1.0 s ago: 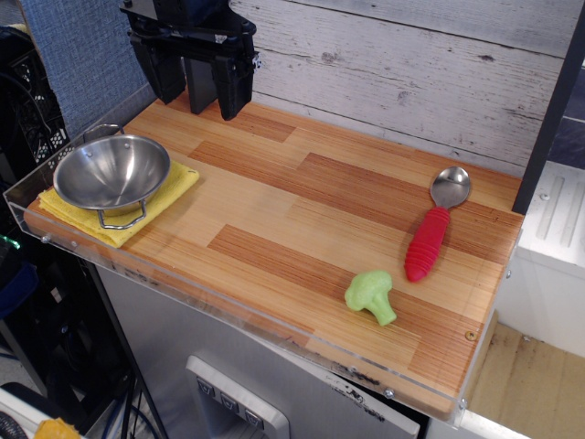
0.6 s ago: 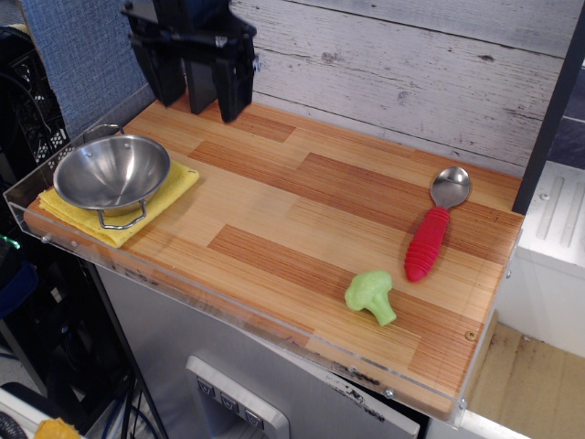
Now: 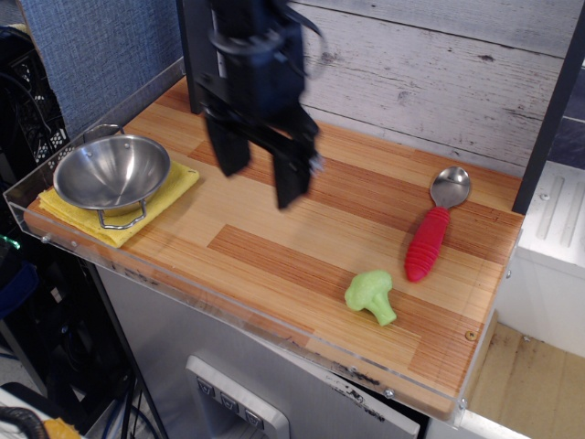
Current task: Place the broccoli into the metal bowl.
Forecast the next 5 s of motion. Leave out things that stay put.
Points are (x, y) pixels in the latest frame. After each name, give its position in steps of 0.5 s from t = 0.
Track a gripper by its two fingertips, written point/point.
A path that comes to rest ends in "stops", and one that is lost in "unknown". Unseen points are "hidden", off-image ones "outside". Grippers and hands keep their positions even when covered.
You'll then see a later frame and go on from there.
green toy broccoli: (371, 295) (371, 295) (371, 295) (372, 296) (366, 284) (345, 254) (265, 141) (181, 107) (106, 141) (114, 168) (118, 173)
black robot gripper: (232, 173)/(286, 207) (301, 246)/(345, 299) (323, 278)/(364, 334) (334, 290)/(374, 346) (329, 279)/(370, 329) (312, 251)/(352, 291) (236, 149)/(283, 173) (153, 121)/(203, 137) (77, 154)/(125, 168) (84, 169)/(132, 187) (88, 160)/(138, 178)

